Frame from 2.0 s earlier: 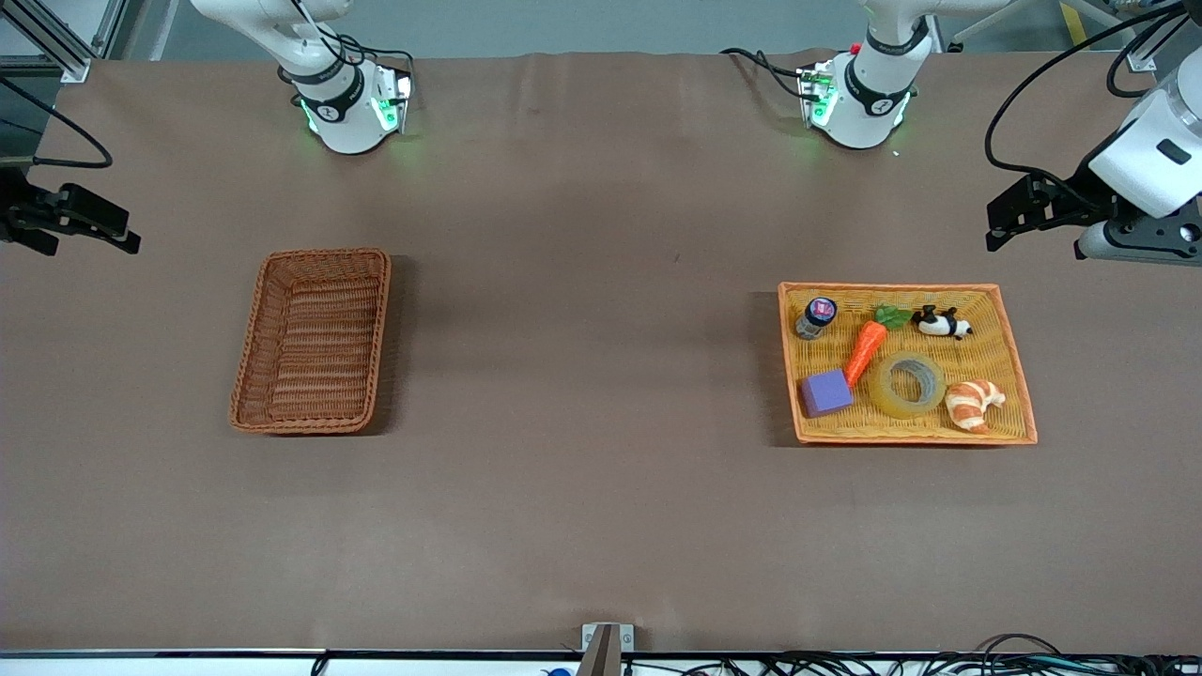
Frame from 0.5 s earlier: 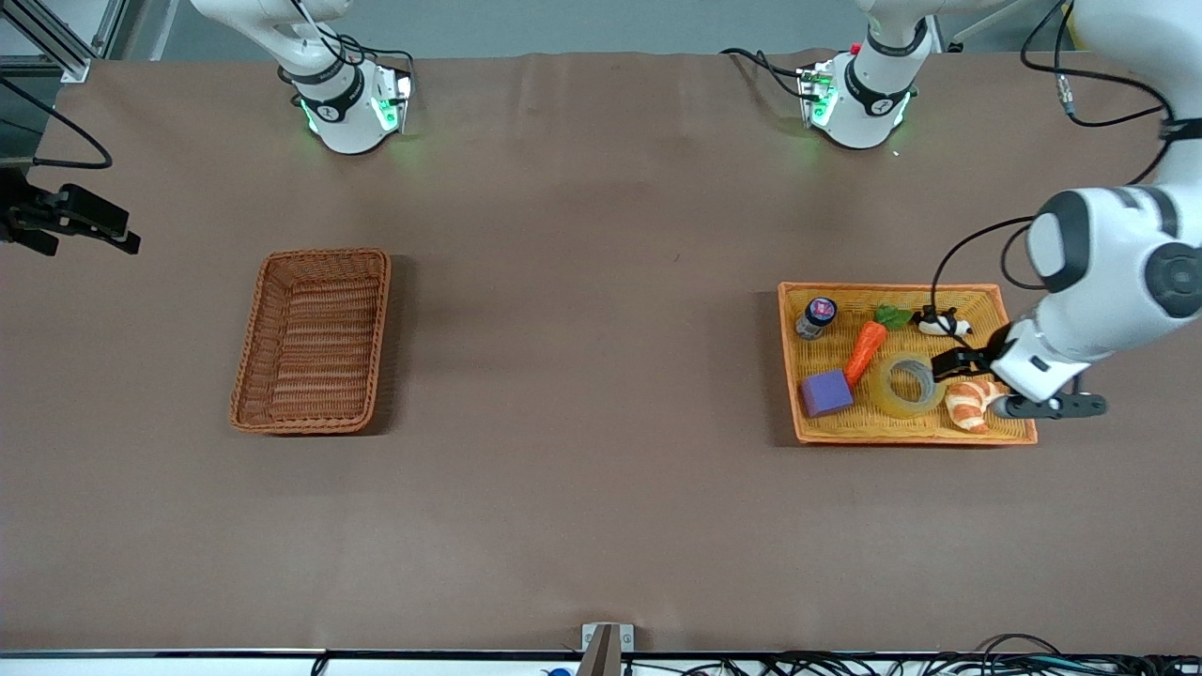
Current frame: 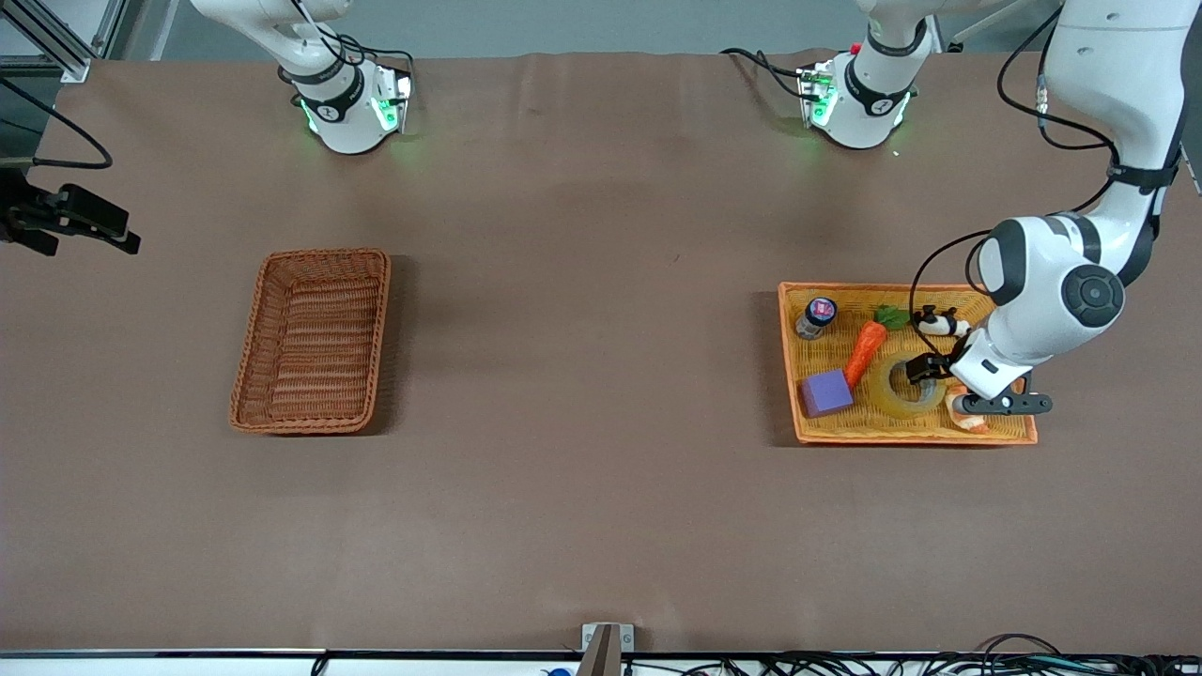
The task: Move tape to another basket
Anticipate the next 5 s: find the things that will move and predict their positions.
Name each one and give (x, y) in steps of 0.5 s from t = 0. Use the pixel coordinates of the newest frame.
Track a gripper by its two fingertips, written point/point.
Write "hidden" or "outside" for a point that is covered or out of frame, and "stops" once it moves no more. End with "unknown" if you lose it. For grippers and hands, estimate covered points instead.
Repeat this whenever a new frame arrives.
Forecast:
yellow tape roll: (905, 385) (905, 385) (907, 390) (820, 359) (733, 328) (626, 315) (531, 310) (528, 332) stops
robot's left gripper: (913, 380)/(964, 379) (907, 379)/(952, 378) (934, 389)/(946, 389) (947, 367)/(961, 368) (772, 329)/(786, 331) (620, 311)/(632, 312) (548, 303)/(559, 305) (541, 327)/(560, 330) (563, 324)/(621, 327) (696, 344)/(762, 348) (890, 300)/(961, 308)
robot's right gripper: (59, 248)/(135, 247) (59, 248)/(135, 247) (59, 248)/(135, 247) (58, 248)/(134, 247) (54, 248)/(130, 247) (51, 251)/(126, 250) (109, 320)/(178, 316) (228, 364)/(293, 355) (362, 381)/(420, 369) (452, 363)/(503, 351) (477, 343)/(524, 331)

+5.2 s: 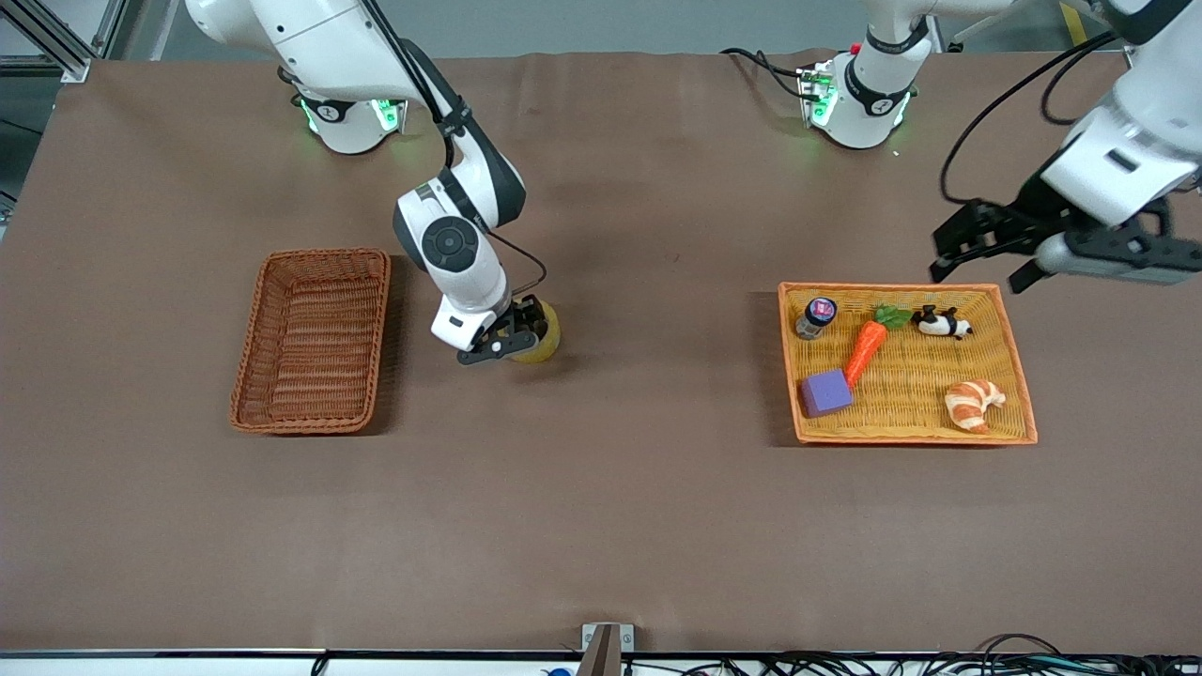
yellow tape roll: (528, 330) (528, 330) (529, 329) (500, 332) (398, 352) (288, 358) (297, 347) (310, 345) (322, 344) stops
robot's left gripper: (931, 280)/(1004, 289) (977, 251)/(1049, 255) (956, 265)/(1027, 268) (953, 269)/(1025, 273) (953, 280)/(1025, 284) (956, 282)/(1027, 286) (953, 291)/(1025, 295) stops
robot's right gripper: (481, 340)/(528, 327) (488, 333)/(534, 319) (497, 334)/(524, 326) (490, 337)/(501, 334) (357, 362)/(369, 361) (246, 363)/(258, 364) (271, 345)/(282, 345) (288, 341)/(301, 340) (264, 344)/(310, 343) (171, 338)/(230, 339) (102, 283)/(175, 284)

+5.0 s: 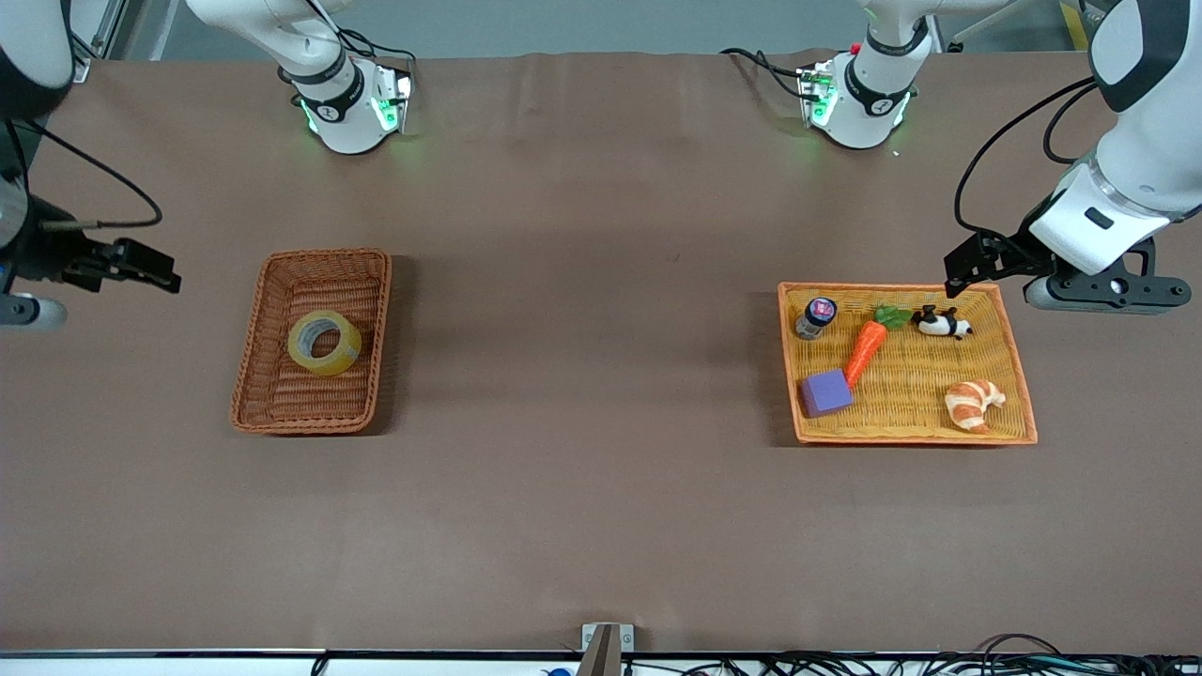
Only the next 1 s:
robot's right gripper: (102, 282)/(175, 283) (70, 250)/(145, 254) (68, 257)/(142, 261)

